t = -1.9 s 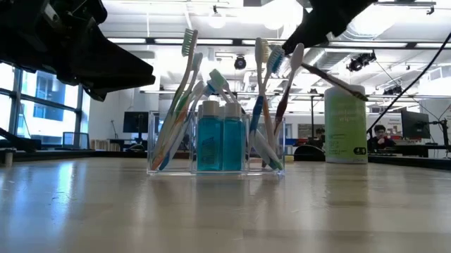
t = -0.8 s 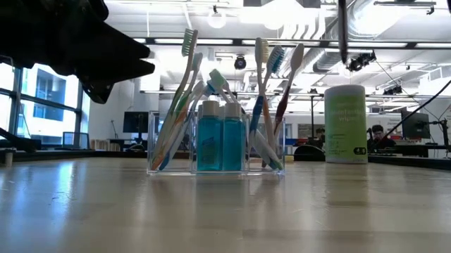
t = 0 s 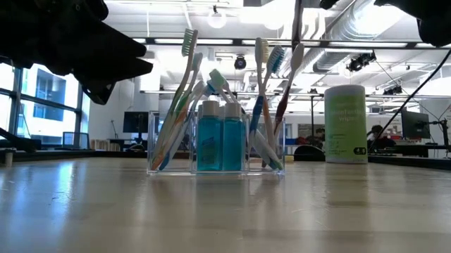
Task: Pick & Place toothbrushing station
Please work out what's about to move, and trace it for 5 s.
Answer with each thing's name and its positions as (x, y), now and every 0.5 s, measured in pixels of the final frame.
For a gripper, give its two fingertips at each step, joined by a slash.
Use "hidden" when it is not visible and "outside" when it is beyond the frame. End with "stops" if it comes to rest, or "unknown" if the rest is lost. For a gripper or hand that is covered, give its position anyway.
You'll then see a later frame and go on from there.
maroon and white toothbrush: (297, 24) (288, 28) (269, 45) (254, 66) (254, 102) (254, 111) (254, 115) (254, 115) (254, 113) stops
maroon and white toothbrush: (283, 103) (283, 103) (283, 103) (283, 103) (282, 102) (285, 98) (297, 78) (302, 58) (289, 75) (278, 95) (273, 105)
robot's left gripper: (150, 68)/(144, 52) (150, 68)/(144, 52) (150, 68)/(144, 53) (149, 78)/(143, 65) (148, 83)/(142, 71) (148, 83)/(141, 72) (153, 87)/(147, 79) (161, 91)/(156, 83) stops
robot's right gripper: outside outside outside (245, 28)/(245, 29) (244, 58)/(244, 59) (243, 64)/(247, 73) (263, 50)/(266, 63) (269, 31)/(270, 47) (249, 45)/(250, 64) (242, 71)/(245, 84) (243, 77)/(243, 78)

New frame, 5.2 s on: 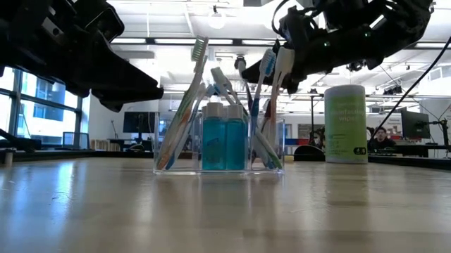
robot's right gripper: (243, 76)/(244, 78) (239, 55)/(240, 59) (262, 59)/(264, 62) (288, 104)/(290, 105) (290, 108)/(293, 109) (270, 83)/(277, 90) (258, 71)/(266, 77) (279, 126)/(290, 128) (277, 143)/(287, 143) (279, 159)/(288, 157) (280, 162)/(285, 160)

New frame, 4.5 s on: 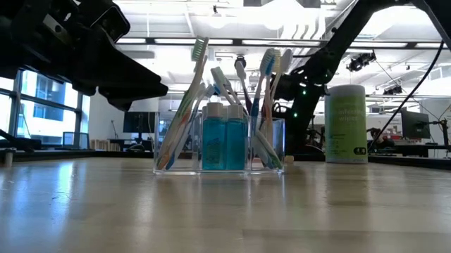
orange and white toothbrush: (279, 160) (278, 160) (277, 143) (277, 100) (277, 58) (271, 64) (266, 70) (256, 82) (247, 101) (247, 108) (249, 109)
robot's left gripper: (166, 91)/(159, 83) (166, 92)/(159, 83) (166, 93)/(159, 84) (166, 92)/(159, 83) (169, 82)/(162, 71) (150, 43)/(137, 25) stops
robot's right gripper: (279, 159)/(288, 157) (280, 162)/(285, 160) (285, 160)/(285, 160) (285, 117)/(285, 117) (290, 40)/(290, 40) outside (281, 14)/(281, 13) (261, 37)/(261, 37) (242, 59)/(242, 59) (242, 61)/(241, 61) (242, 25)/(242, 23)

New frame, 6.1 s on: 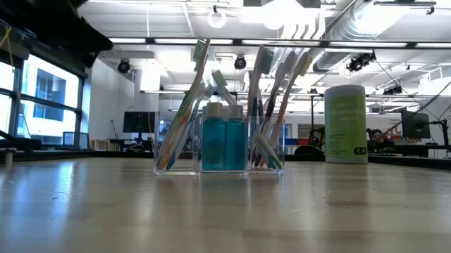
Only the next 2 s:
robot's left gripper: (112, 44)/(112, 43) (117, 62)/(117, 62) (106, 70)/(106, 70) (101, 68)/(101, 68) (106, 33)/(106, 33)
robot's right gripper: outside (379, 21)/(379, 21) (370, 50)/(369, 51) (359, 63)/(359, 64) (360, 63)/(360, 63)

